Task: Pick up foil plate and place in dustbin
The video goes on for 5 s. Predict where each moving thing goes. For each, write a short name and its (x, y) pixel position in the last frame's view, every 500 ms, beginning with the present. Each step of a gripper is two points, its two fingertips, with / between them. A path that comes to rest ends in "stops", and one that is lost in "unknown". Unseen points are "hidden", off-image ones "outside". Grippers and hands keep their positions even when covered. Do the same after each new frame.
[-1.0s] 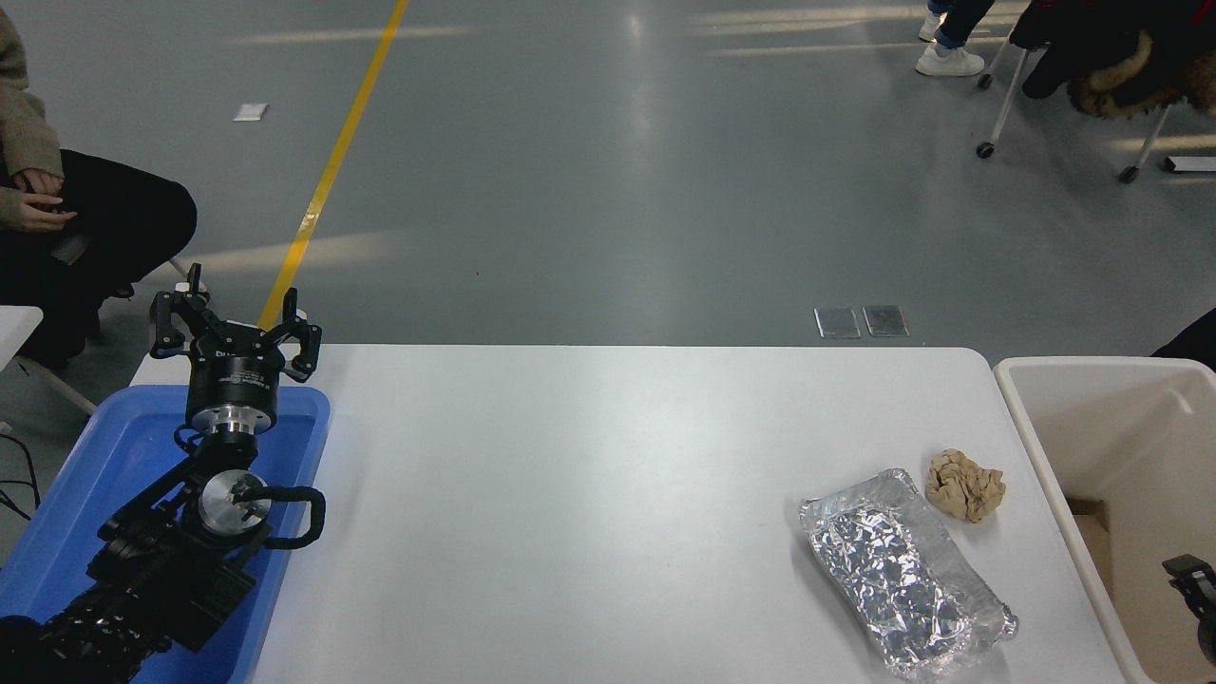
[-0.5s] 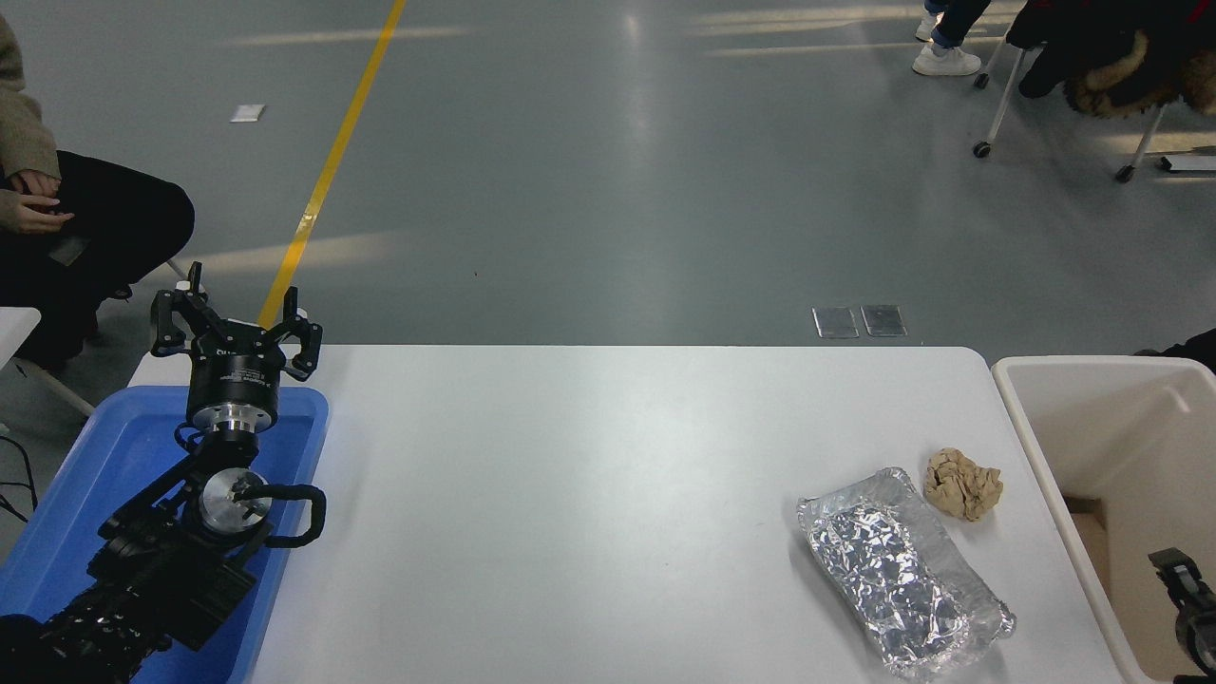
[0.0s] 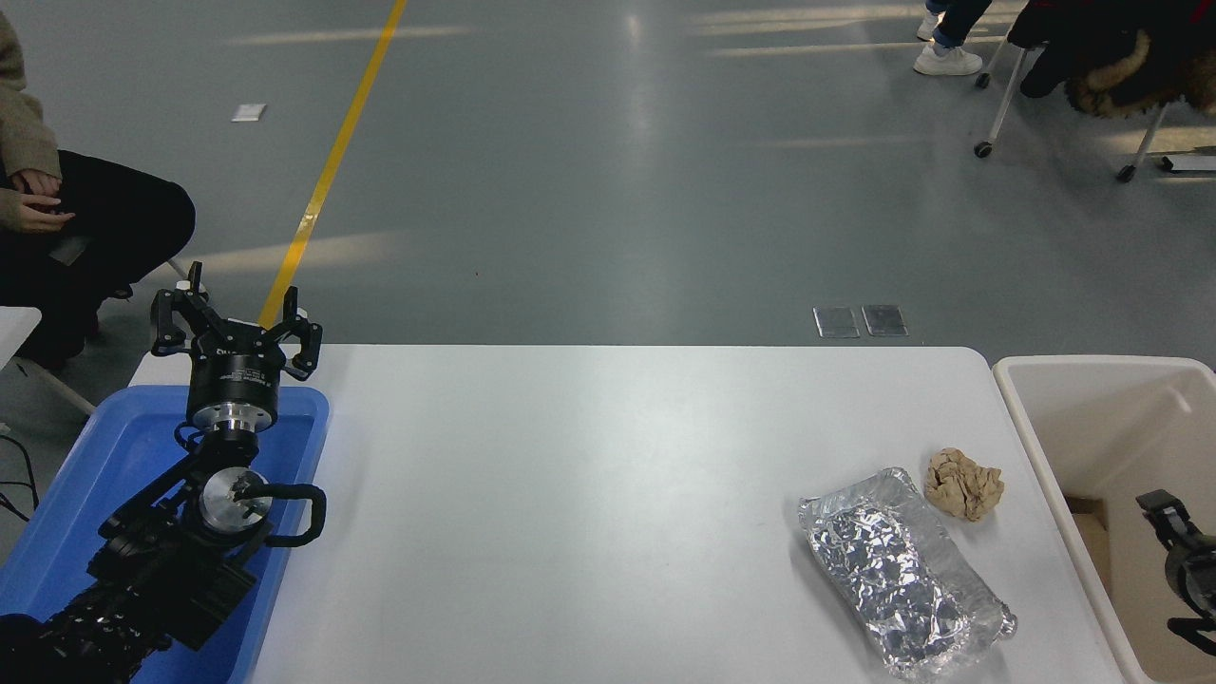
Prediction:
crumpled foil tray: (904, 574) (904, 574) (904, 574) (904, 574) (904, 574) (904, 574) (904, 574) (905, 574) (914, 572) (921, 559) (958, 502)
robot's right gripper: (1162, 520)/(1207, 595) (1105, 452)/(1170, 514) (982, 411)/(1069, 454) (883, 314)/(994, 346) (883, 288)/(1004, 313) (952, 434)/(1054, 439) (920, 528)/(1002, 526) (926, 562)/(1000, 553) (946, 572)/(946, 572) (965, 556)/(965, 556) (1025, 499)/(1025, 499)

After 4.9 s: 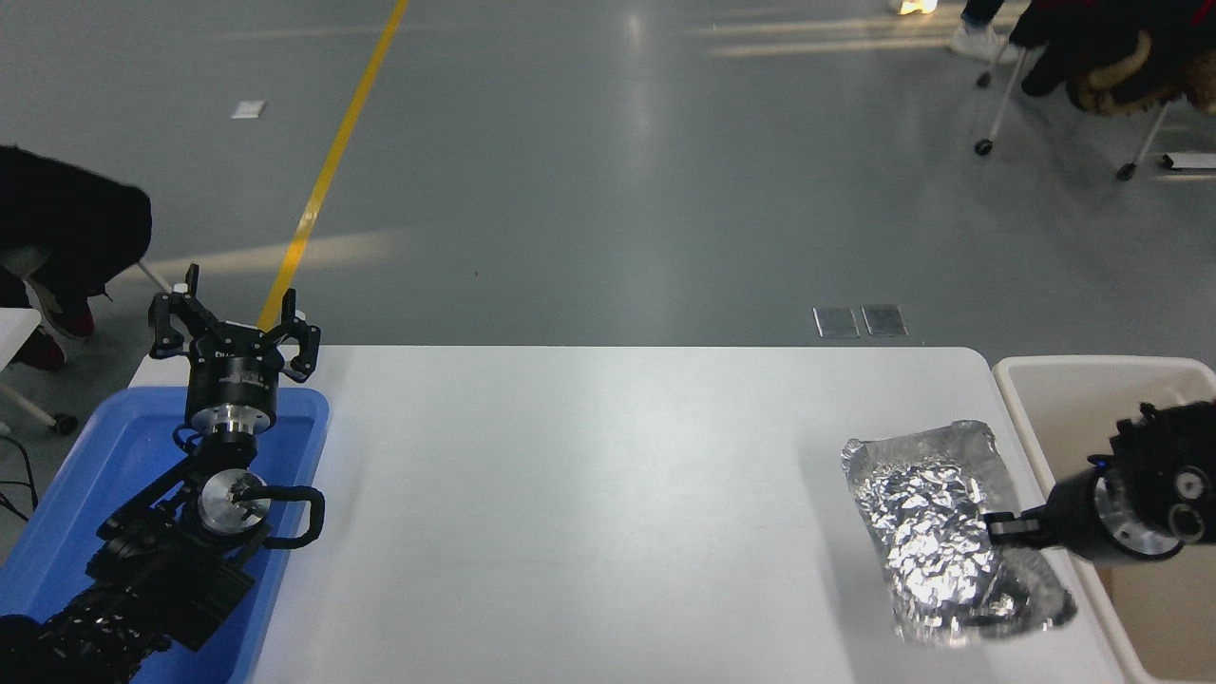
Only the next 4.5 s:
crumpled foil tray: (954, 532) (976, 378) (999, 316) (1089, 336) (1147, 394) (1143, 450) (1138, 496) hidden hidden hidden
robot's right gripper: (1009, 525)/(1009, 525) (1029, 389)/(1029, 389) (1027, 274)/(1027, 274) (1142, 355)/(1142, 355) (1188, 430)/(1188, 430) (1197, 495)/(1197, 495) (1187, 504)/outside (1148, 479)/outside (1036, 559)/(1122, 618) (933, 427)/(1031, 477)

